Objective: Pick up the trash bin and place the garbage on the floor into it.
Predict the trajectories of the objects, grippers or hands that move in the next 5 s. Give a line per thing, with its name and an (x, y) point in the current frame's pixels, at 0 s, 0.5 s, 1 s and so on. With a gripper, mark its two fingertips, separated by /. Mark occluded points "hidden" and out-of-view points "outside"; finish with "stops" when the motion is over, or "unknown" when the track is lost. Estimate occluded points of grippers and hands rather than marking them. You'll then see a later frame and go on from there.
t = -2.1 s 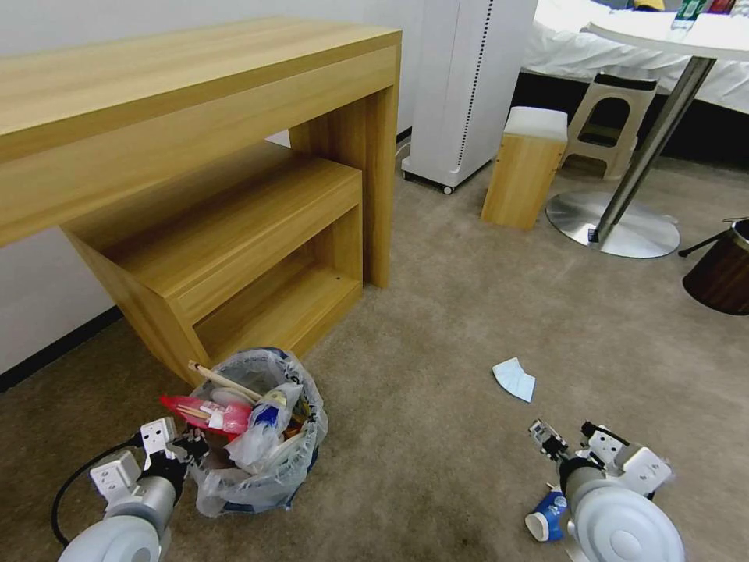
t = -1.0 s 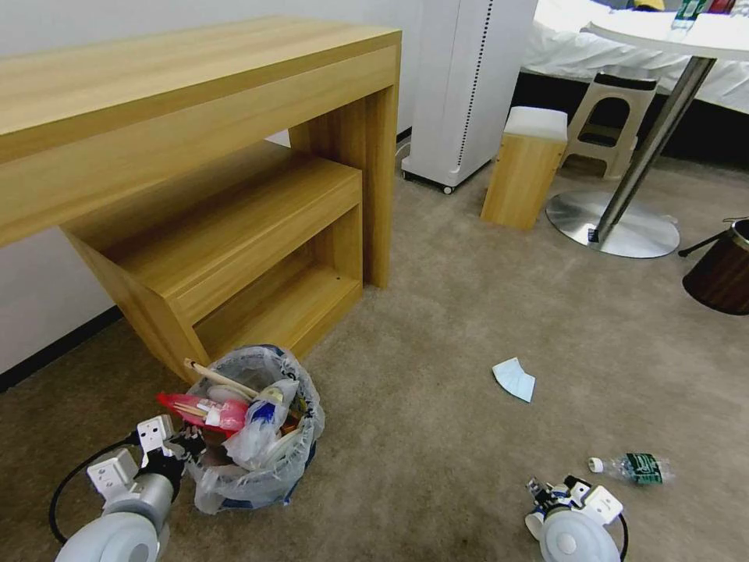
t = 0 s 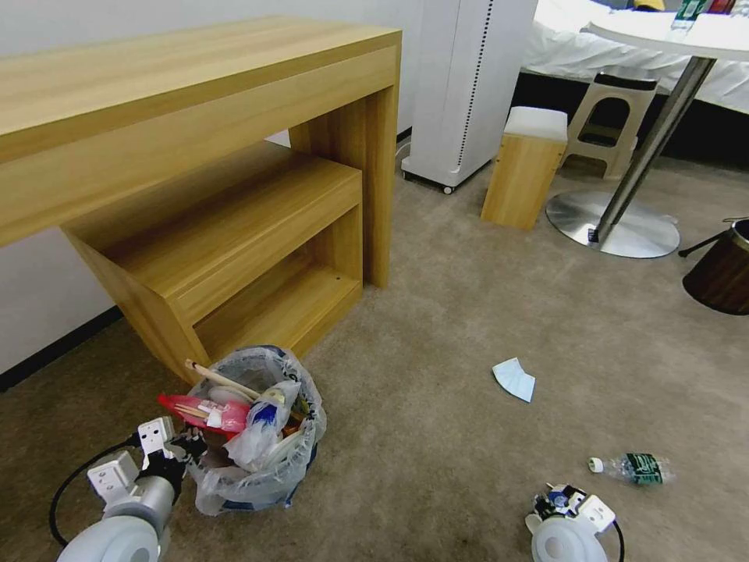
trash bin with plastic liner: (256, 430) (255, 427) (255, 427) (255, 427) (255, 428) (255, 429) (254, 433) (256, 436) (259, 444) (263, 449) (268, 456)
blue paper cup: (548, 512) (548, 512) (548, 512) (549, 513) (553, 514) (557, 515) (568, 486) (572, 399) (518, 305) (472, 266) (411, 254)
robot's left gripper: (204, 418)/(204, 418) (202, 417)/(203, 417) (202, 417)/(202, 417) (201, 417)/(202, 417) (202, 417)/(203, 417) (202, 419)/(202, 419) (201, 421)/(201, 421) (202, 425)/(202, 425) (205, 432)/(205, 432) (209, 436)/(210, 436) (216, 439)/(216, 439)
robot's right gripper: (571, 527)/(545, 500) (568, 525)/(544, 500) (572, 526)/(548, 501) (571, 527)/(552, 508) (570, 527)/(559, 516) (568, 523)/(568, 522) (579, 491)/(579, 491) (583, 407)/(583, 407) (523, 305)/(523, 305) (476, 271)/(476, 271) (417, 260)/(416, 260)

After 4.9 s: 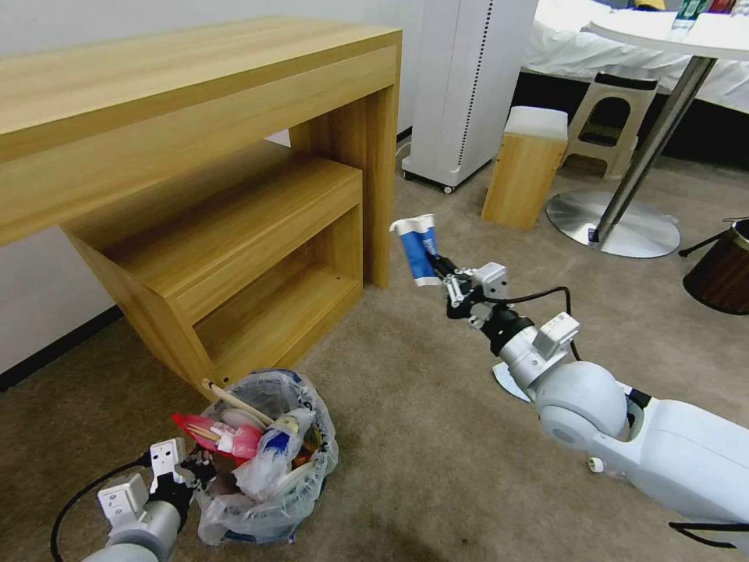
trash bin with plastic liner: (266, 457) (279, 453) (293, 456) (295, 457) (296, 455) (297, 453) (296, 452) (292, 451) (285, 446) (279, 442) (275, 442)
blue paper cup: (419, 249) (379, 273) (349, 328) (323, 349) (319, 372) (315, 396) (309, 410) (302, 410) (292, 405) (285, 401) (281, 401)
robot's left gripper: (214, 441)/(214, 441) (229, 435)/(229, 435) (240, 437)/(240, 437) (243, 436)/(243, 436) (242, 433)/(242, 433) (242, 429)/(242, 429) (242, 432)/(242, 432) (239, 431)/(240, 431) (226, 430)/(227, 430) (217, 423)/(218, 423) (215, 425)/(215, 425)
robot's right gripper: (427, 255)/(427, 256) (390, 286)/(390, 287) (363, 338)/(363, 338) (331, 367)/(331, 367) (322, 403)/(322, 403) (320, 416)/(320, 416) (328, 406)/(324, 421) (328, 345)/(306, 387) (385, 259)/(343, 284) (509, 245)/(466, 251) (548, 264)/(502, 264)

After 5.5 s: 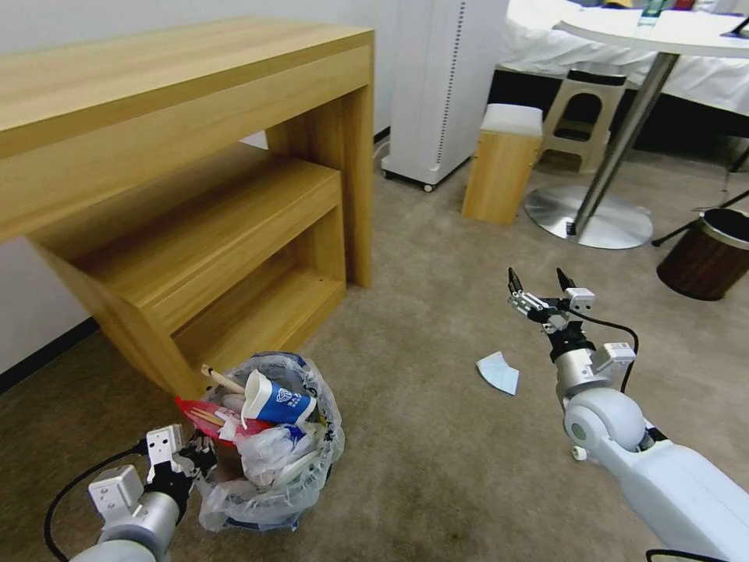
trash bin with plastic liner: (270, 441) (272, 442) (273, 444) (264, 431) (253, 413) (253, 411) (254, 411) (252, 410) (250, 409) (234, 407) (222, 404)
blue paper cup: (277, 400) (278, 401) (279, 402) (270, 392) (259, 376) (259, 375) (261, 376) (260, 374) (256, 372) (241, 372) (228, 368)
clear plastic bottle with green label: (611, 452) (547, 416) (487, 385) (460, 377) (460, 377) (460, 377) (460, 377) (460, 377) (460, 377) (461, 390) (465, 399)
robot's left gripper: (215, 425)/(215, 425) (216, 426)/(216, 426) (216, 427)/(217, 426) (208, 416)/(208, 416) (193, 399)/(194, 399) (194, 398)/(194, 398) (196, 397)/(197, 397) (196, 395)/(196, 395) (192, 396)/(192, 396) (171, 397)/(171, 396) (159, 394)/(159, 394)
robot's right gripper: (558, 271)/(511, 271) (555, 277)/(507, 277) (548, 282)/(501, 282) (548, 294)/(500, 294) (588, 284)/(533, 281) (608, 305)/(547, 301) (603, 320)/(542, 315) (593, 321)/(533, 317) (587, 322)/(528, 319) (584, 322)/(524, 320) (579, 322)/(520, 320)

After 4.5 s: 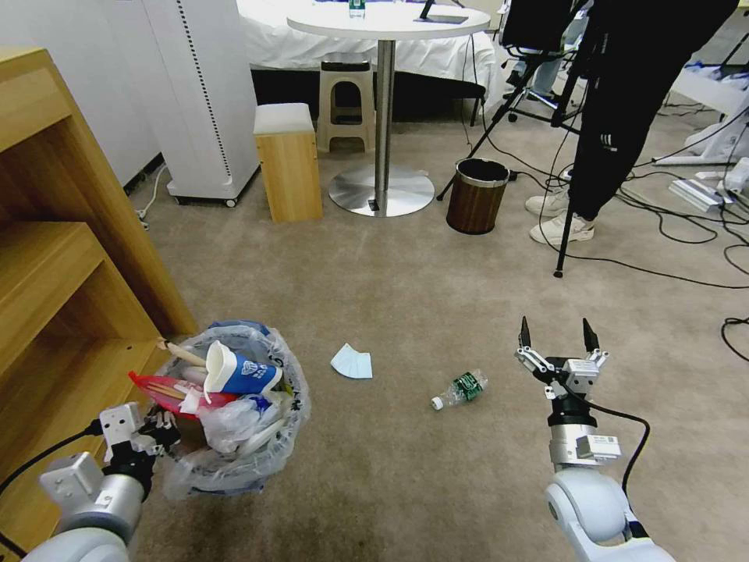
clear plastic bottle with green label: (461, 390) (465, 399) (468, 423) (475, 446) (476, 451) (477, 457) stops
robot's left gripper: (171, 397)/(171, 396) (159, 394)/(159, 394) (161, 394)/(161, 394) (164, 394)/(164, 394) (165, 397)/(166, 396) (169, 399)/(169, 399) (175, 401)/(175, 401) (174, 405)/(174, 405) (176, 408)/(177, 407) stops
robot's right gripper: (584, 322)/(524, 320) (579, 322)/(520, 320) (577, 324)/(519, 322) (576, 322)/(518, 320) (563, 329)/(508, 332) (561, 360)/(509, 359) (552, 375)/(503, 379) (550, 418)/(506, 420) (542, 406)/(499, 412) (540, 400)/(502, 420) (538, 398)/(502, 421)

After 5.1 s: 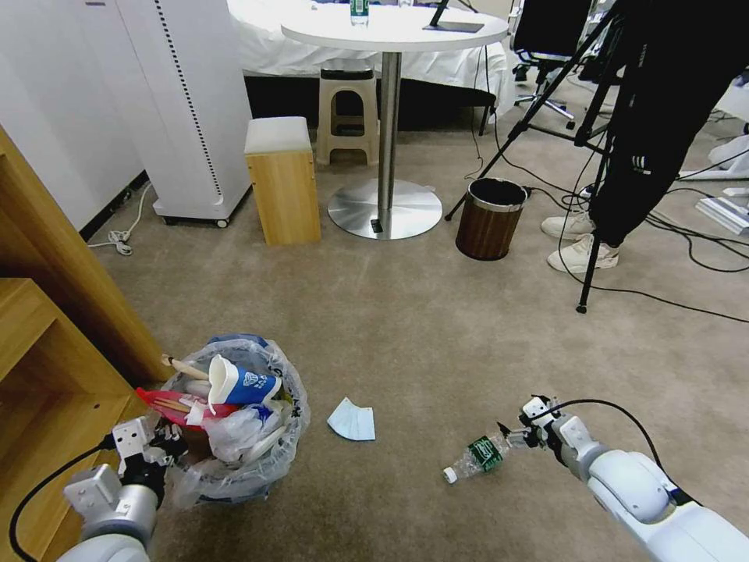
robot's left gripper: (178, 410)/(178, 410) (176, 411)/(176, 410) (174, 413)/(174, 413) (172, 418)/(172, 418) (172, 419)/(172, 419) (173, 419)/(173, 419) (173, 420)/(173, 420) (172, 421)/(173, 421) (172, 424)/(172, 424) (169, 421)/(170, 421) (166, 419)/(167, 419)
robot's right gripper: (537, 397)/(501, 422) (521, 381)/(493, 412) (515, 363)/(498, 399) (494, 367)/(483, 411) (511, 360)/(491, 399) (525, 371)/(497, 404) (503, 369)/(490, 411) (488, 363)/(482, 407) (458, 372)/(456, 418) (468, 378)/(469, 427) (455, 393)/(456, 445)

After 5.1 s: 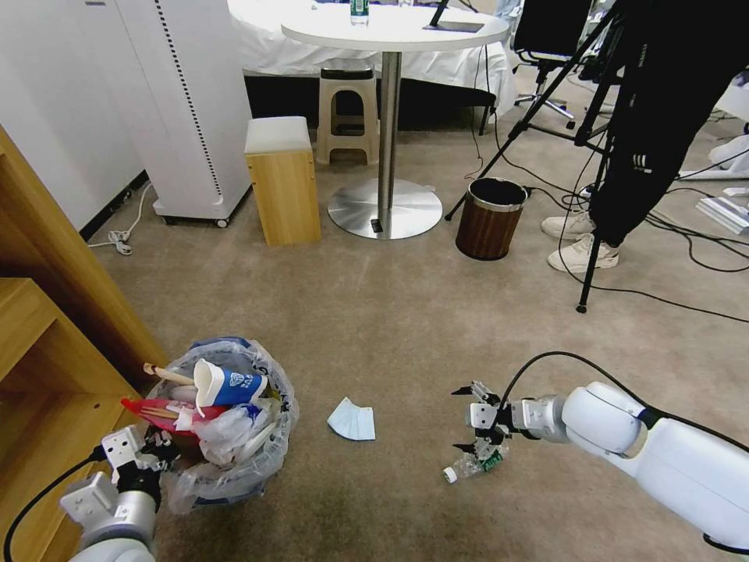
clear plastic bottle with green label: (477, 458) (477, 458) (477, 458) (477, 458) (477, 457) (477, 456) (476, 455) (478, 452) (466, 430) (437, 375) (405, 311)
robot's right gripper: (453, 395)/(455, 446) (461, 399)/(460, 447) (474, 425)/(472, 472) (488, 448)/(488, 496) (494, 442)/(492, 488) (491, 436)/(488, 481) (489, 434)/(486, 474) (489, 444)/(487, 463) (475, 431)/(474, 434) (462, 376)/(461, 377) (412, 315)/(411, 316)

